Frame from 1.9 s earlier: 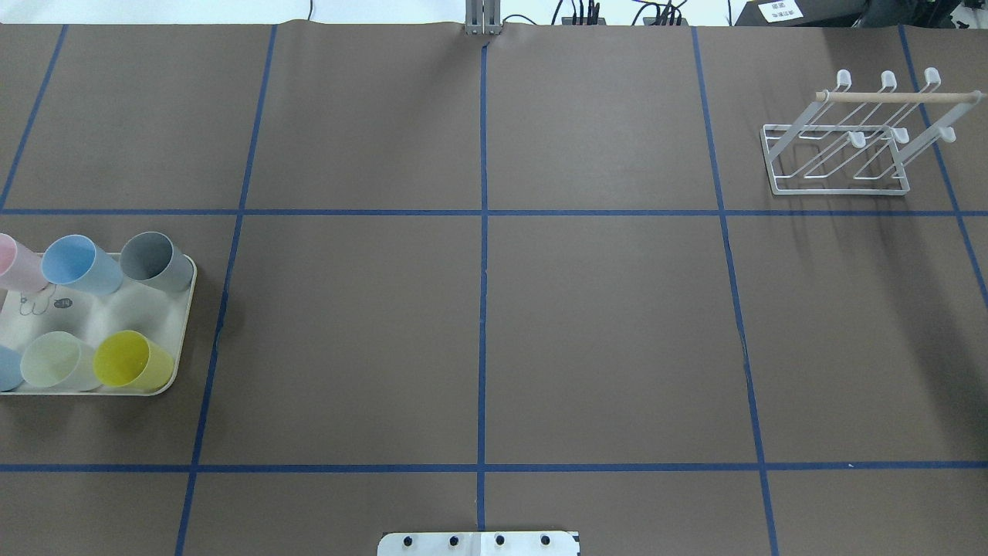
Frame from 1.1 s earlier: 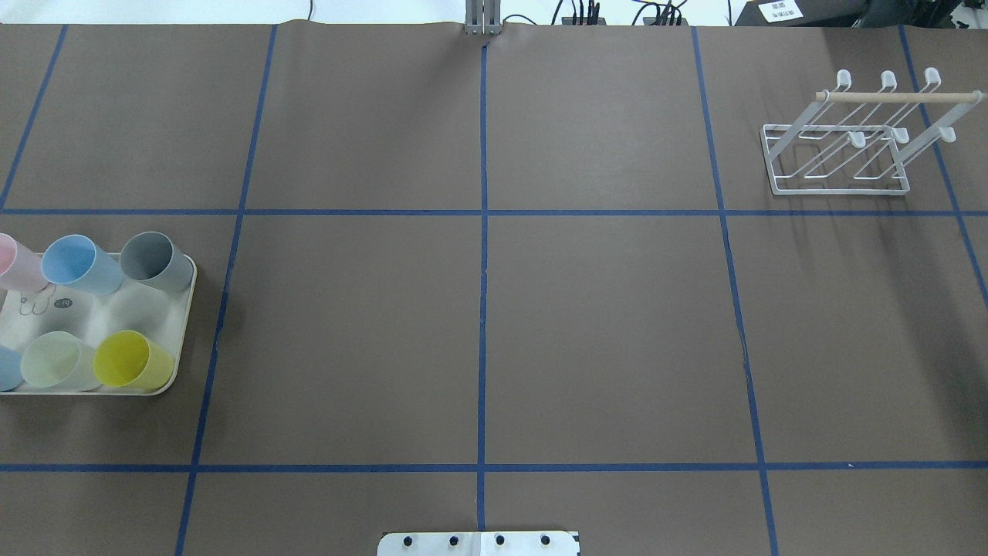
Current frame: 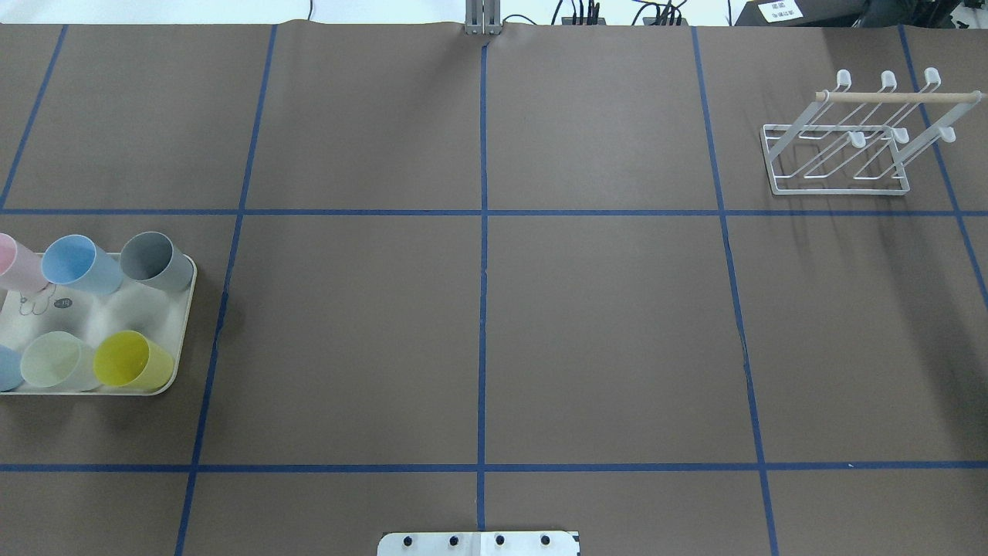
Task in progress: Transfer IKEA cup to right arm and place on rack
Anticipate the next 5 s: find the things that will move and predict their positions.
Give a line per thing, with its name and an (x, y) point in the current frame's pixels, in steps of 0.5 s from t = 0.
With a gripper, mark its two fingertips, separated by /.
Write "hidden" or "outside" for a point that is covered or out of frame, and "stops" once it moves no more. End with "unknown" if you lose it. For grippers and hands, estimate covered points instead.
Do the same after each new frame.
light blue cup: (6, 368) (6, 368) (6, 368) (6, 368) (6, 368) hidden hidden (8, 154) (90, 90) (239, 79) (359, 72)
robot's left gripper: outside outside outside outside outside outside outside outside (63, 115)/(64, 113) (215, 108)/(217, 106) (363, 104)/(364, 101)
robot's right gripper: outside outside outside outside outside outside (962, 214)/outside (854, 175)/(897, 175) (749, 140)/(783, 163) (648, 116)/(682, 158) (557, 129)/(593, 176)

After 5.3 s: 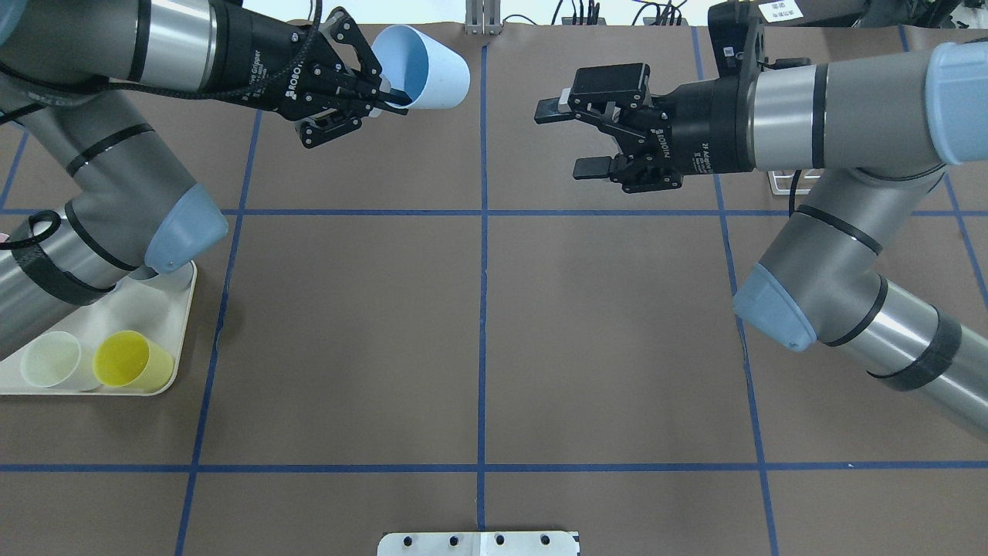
light blue cup: (420, 68) (419, 87) (419, 105) (412, 113) (406, 116) (409, 129) (411, 130) (412, 133) (414, 139) (427, 135) (501, 123)
robot's left gripper: (407, 105)/(408, 102) (398, 113)/(398, 110) (414, 156)/(414, 152) (401, 160)/(401, 155) (399, 167)/(398, 163) (403, 179)/(402, 175) (403, 180)/(403, 176) (405, 181)/(404, 177) (405, 193)/(404, 184) (375, 229)/(359, 145) (269, 211)/(223, 120)
robot's right gripper: (538, 114)/(572, 167) (520, 92)/(538, 158) (500, 97)/(516, 165) (486, 102)/(501, 170) (463, 102)/(478, 172) (452, 82)/(465, 157) (442, 93)/(457, 167) (440, 104)/(452, 175) (434, 116)/(444, 166) (443, 115)/(452, 163) (521, 101)/(524, 141)

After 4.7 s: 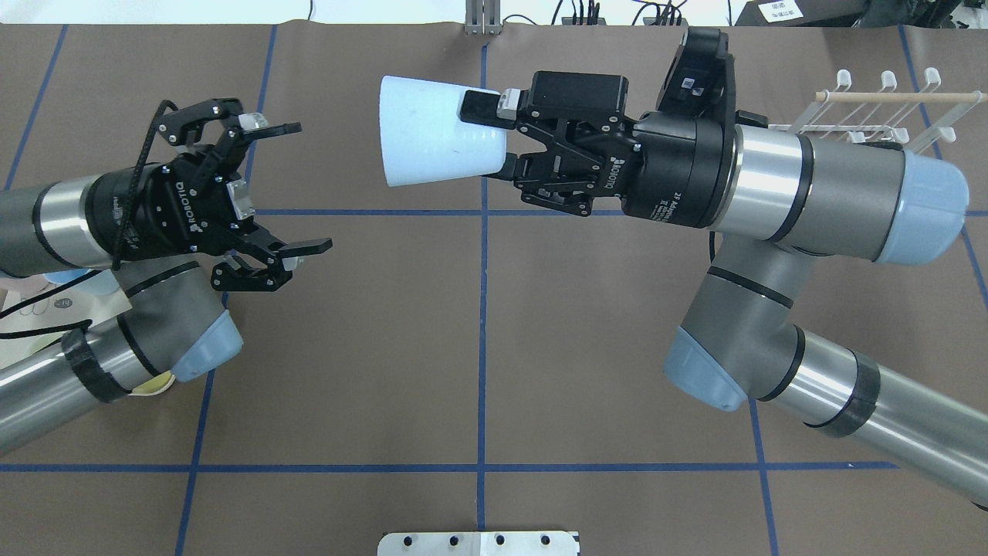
light blue cup: (442, 131) (546, 117) (665, 77) (809, 57) (898, 82) (907, 112) (892, 133) (872, 141) (852, 149) (840, 154) (841, 154)
robot's left gripper: (329, 234)/(299, 135) (229, 176)/(182, 94) (193, 150)/(193, 101) (148, 112)/(170, 73) (108, 97)/(134, 58) (105, 101)/(131, 63) (105, 101)/(131, 63) (105, 101)/(131, 63) (105, 100)/(131, 62) (103, 100)/(129, 63) (40, 95)/(80, 79)
robot's right gripper: (466, 108)/(470, 156) (563, 103)/(569, 134) (667, 56)/(690, 75) (809, 39)/(844, 46) (902, 82)/(942, 84) (898, 111)/(937, 111) (879, 126)/(918, 126) (864, 129)/(902, 128) (846, 129)/(884, 126) (843, 132)/(895, 124) (837, 121)/(889, 113)

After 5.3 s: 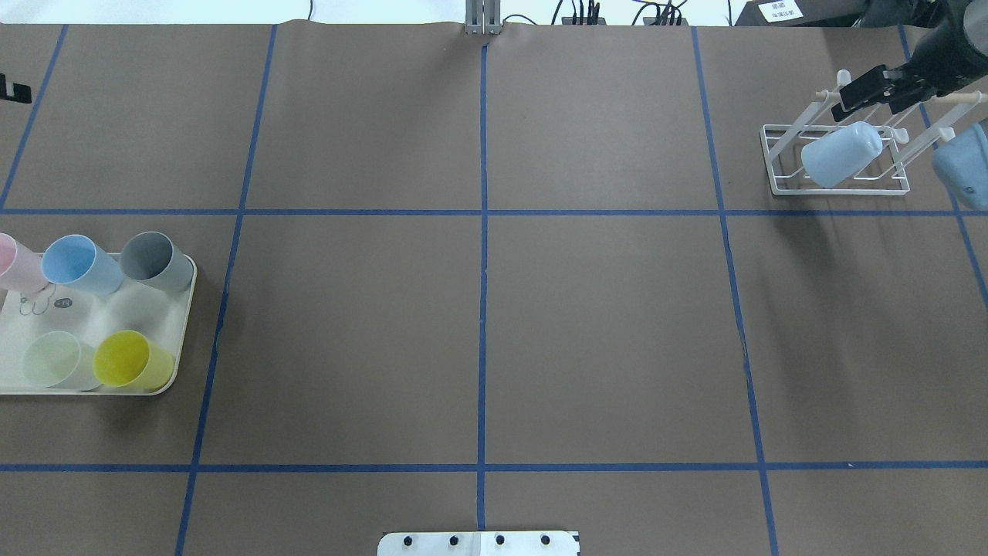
pink cup: (15, 266) (15, 266) (15, 266) (15, 266) (15, 266) hidden hidden hidden (9, 194) (54, 155) (165, 153)
robot's left gripper: outside/(27, 101) outside outside outside outside outside outside outside outside (31, 175)/(31, 174) (167, 151)/(167, 150)
robot's right gripper: (835, 116)/(887, 109) (832, 114)/(885, 108) (831, 115)/(884, 108) (830, 118)/(882, 111) (827, 120)/(879, 113) (825, 121)/(877, 114) (824, 120)/(876, 113) (800, 117)/(854, 113) (732, 110)/(787, 120) (639, 101)/(684, 139) (586, 131)/(620, 175)

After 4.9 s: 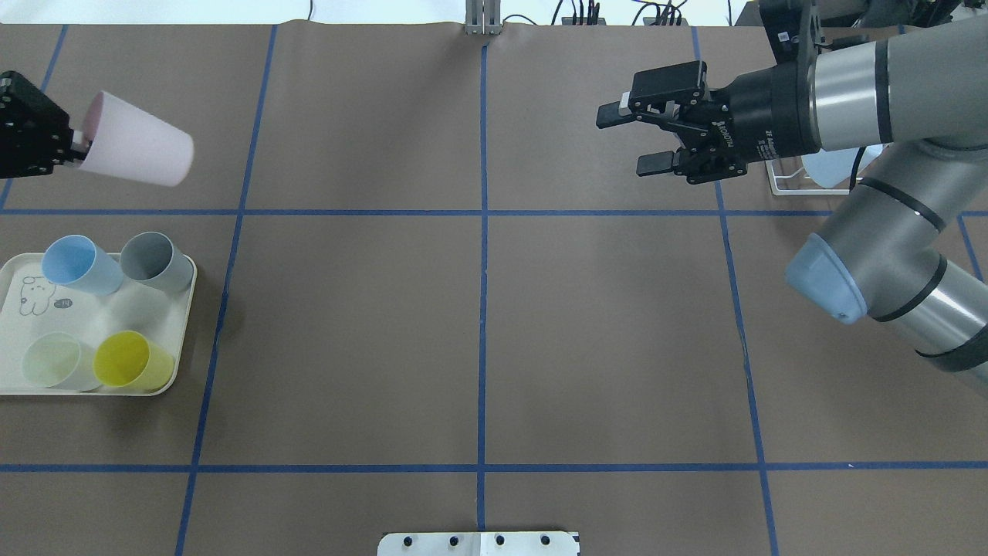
pink cup: (133, 141) (242, 182) (346, 223) (380, 250) (406, 247) (425, 251) (433, 257) (435, 256) (437, 250) (445, 243) (522, 179)
robot's left gripper: (122, 161)/(122, 159) (272, 198)/(272, 196) (342, 256)/(342, 254) (385, 286)/(384, 284) (410, 278)/(409, 276) (430, 285)/(429, 282) (435, 290)/(435, 288) (438, 287)/(437, 284) (438, 283)/(437, 280) (430, 295)/(413, 248) (352, 256)/(321, 187)
robot's right gripper: (599, 121)/(636, 165) (553, 161)/(579, 206) (540, 175)/(548, 226) (502, 179)/(509, 236) (474, 202)/(484, 257) (467, 209)/(476, 264) (462, 209)/(471, 262) (457, 217)/(465, 266) (454, 222)/(461, 266) (464, 219)/(468, 258) (558, 144)/(556, 185)

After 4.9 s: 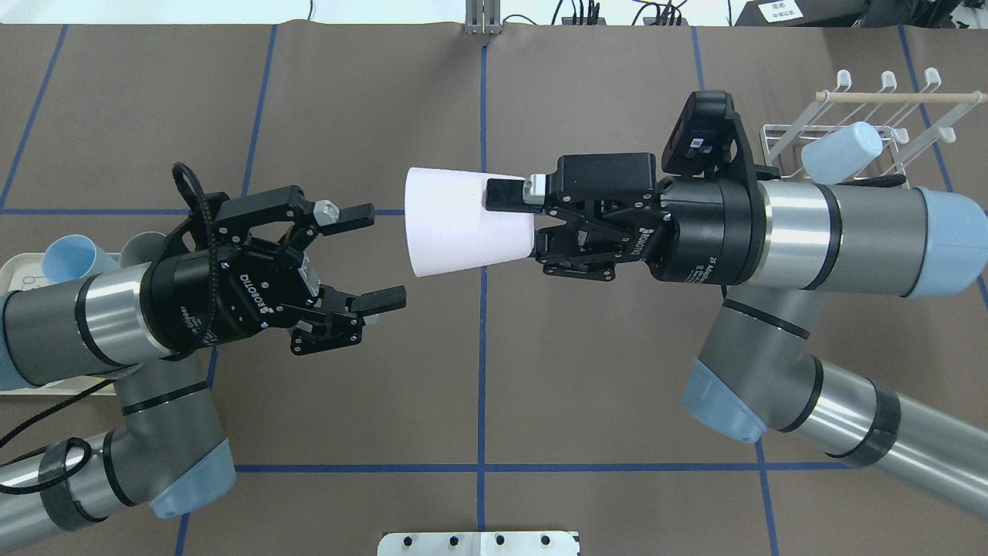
pink cup: (468, 221) (651, 78) (812, 40) (887, 59) (941, 89) (946, 114) (937, 119) (928, 118) (923, 121) (919, 126) (914, 130)
robot's left gripper: (379, 276)/(346, 201) (280, 197)/(264, 136) (151, 127)/(158, 71) (50, 107)/(85, 76) outside/(35, 80) outside/(24, 90) stops
robot's right gripper: (519, 173)/(518, 215) (670, 50)/(676, 88) (819, 22)/(839, 45) (922, 52)/(955, 61) (945, 98)/(984, 100) (938, 108)/(977, 109) (921, 109)/(959, 110) (914, 106)/(952, 107) (910, 110)/(948, 111) (906, 117)/(944, 117) (899, 123)/(938, 123)

